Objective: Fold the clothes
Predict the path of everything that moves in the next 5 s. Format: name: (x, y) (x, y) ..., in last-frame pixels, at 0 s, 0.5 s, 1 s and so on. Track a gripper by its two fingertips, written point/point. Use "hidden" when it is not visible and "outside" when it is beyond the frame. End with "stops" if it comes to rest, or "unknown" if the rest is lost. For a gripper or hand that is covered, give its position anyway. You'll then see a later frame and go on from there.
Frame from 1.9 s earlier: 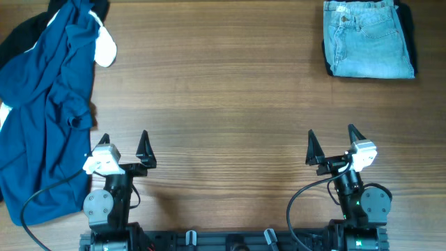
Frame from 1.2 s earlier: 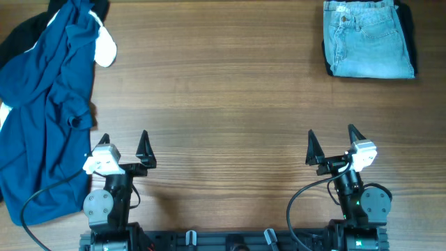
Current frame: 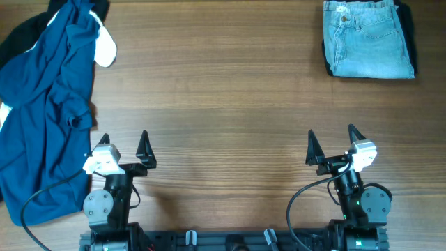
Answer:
blue shirt: (47, 115) (47, 115) (47, 115) (47, 115) (47, 115) (47, 115) (47, 115) (47, 115) (57, 105) (122, 100) (191, 72)
robot's left gripper: (108, 135)/(143, 132) (107, 135)/(143, 132) (107, 135)/(143, 132) (107, 135)/(143, 132) (109, 135)/(142, 128) (107, 97)/(140, 84) (69, 106)/(94, 94) (77, 107)/(84, 104) (120, 19)/(120, 18) outside outside
robot's right gripper: (312, 132)/(348, 125) (312, 132)/(348, 125) (315, 130)/(352, 125) (317, 126)/(355, 121) (314, 94)/(351, 86) (297, 61)/(328, 52) (293, 60)/(318, 55) (289, 62)/(312, 59) (294, 57)/(310, 57) (324, 55)/(342, 57) (285, 59)/(299, 54)

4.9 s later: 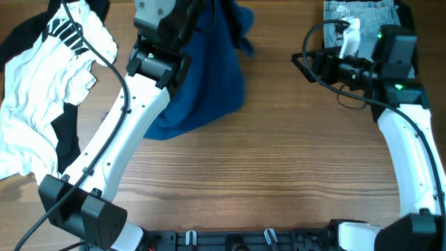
blue shirt: (192, 73) (190, 70) (192, 67) (185, 68) (182, 68) (195, 64) (229, 46) (176, 94) (203, 65) (225, 39) (236, 40)
robot's left gripper: outside outside outside outside outside outside outside (10, 27)/(10, 27) outside outside (228, 30)/(228, 30)
robot's right gripper: (292, 57)/(308, 53) (258, 70)/(267, 63) (241, 65)/(250, 59) (216, 66)/(225, 61) (202, 78)/(203, 78) (271, 51)/(271, 51) (352, 3)/(352, 3) (387, 48)/(388, 48) (341, 27)/(341, 28) outside outside

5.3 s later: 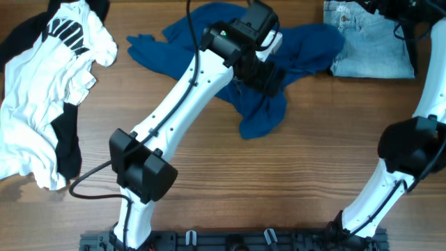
blue shirt: (240, 59) (240, 59) (240, 59) (240, 59) (235, 61) (226, 64) (226, 68) (231, 72) (230, 66) (224, 54) (220, 52)
robot's left gripper: (246, 73)/(279, 88) (124, 15)/(161, 8) (121, 26)/(150, 16) (139, 42)/(146, 40) (121, 38)/(121, 38) (99, 61)/(99, 61) (66, 14)/(66, 14) outside outside outside (84, 53)/(84, 53)
robot's right gripper: outside/(374, 1) (286, 33)/(310, 35) (268, 81)/(287, 84) (268, 81)/(288, 83) (262, 105)/(280, 106) (257, 125)/(273, 126) (340, 40)/(341, 40) (428, 8)/(429, 8) outside outside (332, 21)/(332, 21)

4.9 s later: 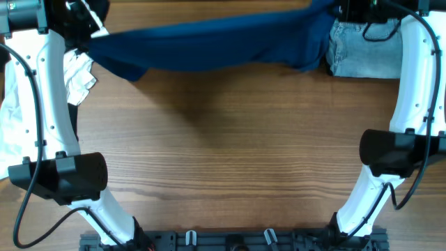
blue shirt: (220, 45) (223, 84) (225, 116) (219, 122) (217, 123) (217, 123) (218, 123) (219, 120) (221, 108) (224, 97) (224, 93)
robot's left gripper: (81, 36)/(81, 36) (84, 88)/(85, 88) (109, 144)/(109, 144) (127, 140)/(127, 140) (104, 121)/(132, 101) (106, 113)/(134, 98) (117, 105)/(119, 104) (118, 104)/(118, 104) (108, 70)/(108, 70) (103, 79)/(103, 79) (101, 122)/(121, 115)
robot's right gripper: (329, 11)/(330, 11) (359, 55)/(360, 55) (337, 131)/(338, 131) (312, 118)/(313, 118) (310, 52)/(339, 54) (276, 42)/(301, 36) (275, 50)/(295, 45) (281, 58)/(286, 57) (290, 8)/(291, 8) (320, 51)/(321, 51) (315, 81)/(324, 82)

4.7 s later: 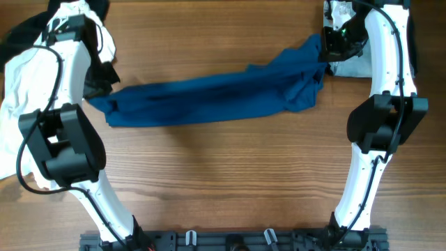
blue shirt: (224, 93) (224, 93) (224, 94) (224, 95) (224, 92) (225, 77) (225, 63) (221, 73) (213, 79) (202, 81) (191, 83)
robot's left gripper: (105, 97)/(105, 97) (99, 120)/(121, 112) (110, 112)/(110, 112) (110, 112)/(111, 112) (110, 108)/(110, 108) (98, 63)/(99, 63) (96, 54)/(96, 54) (94, 76)/(122, 66) (107, 70)/(134, 63) (121, 79)/(122, 79) (83, 71)/(84, 71)
robot's right gripper: (320, 61)/(320, 61) (314, 53)/(328, 54) (238, 70)/(253, 63) (243, 75)/(252, 72) (269, 51)/(269, 51) (275, 10)/(276, 10) (285, 32)/(285, 31) (279, 68)/(304, 66) (279, 56)/(306, 53) (279, 55)/(306, 53) (268, 52)/(268, 52)

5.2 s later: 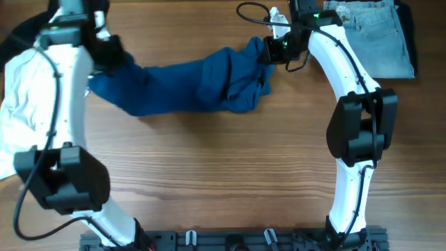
blue shirt: (187, 84) (202, 83) (207, 83) (206, 84) (210, 83) (222, 82) (220, 82) (240, 82) (263, 83) (241, 89) (236, 91)
robot's left gripper: (118, 62)/(118, 62) (162, 78)/(192, 73) (191, 69)/(221, 64) (102, 43)/(138, 30) (95, 50)/(131, 37) (100, 57)/(135, 45) (100, 58)/(135, 45) (100, 58)/(135, 46) (100, 58)/(136, 45) (103, 56)/(138, 45) (103, 56)/(138, 44)
robot's right gripper: (260, 59)/(260, 59) (268, 53)/(276, 53) (269, 51)/(280, 52) (267, 68)/(279, 71) (272, 77)/(272, 77) (303, 51)/(308, 52) (279, 63)/(297, 64) (280, 72)/(281, 72) (284, 59)/(284, 58) (204, 96)/(205, 95) (193, 79)/(220, 68)

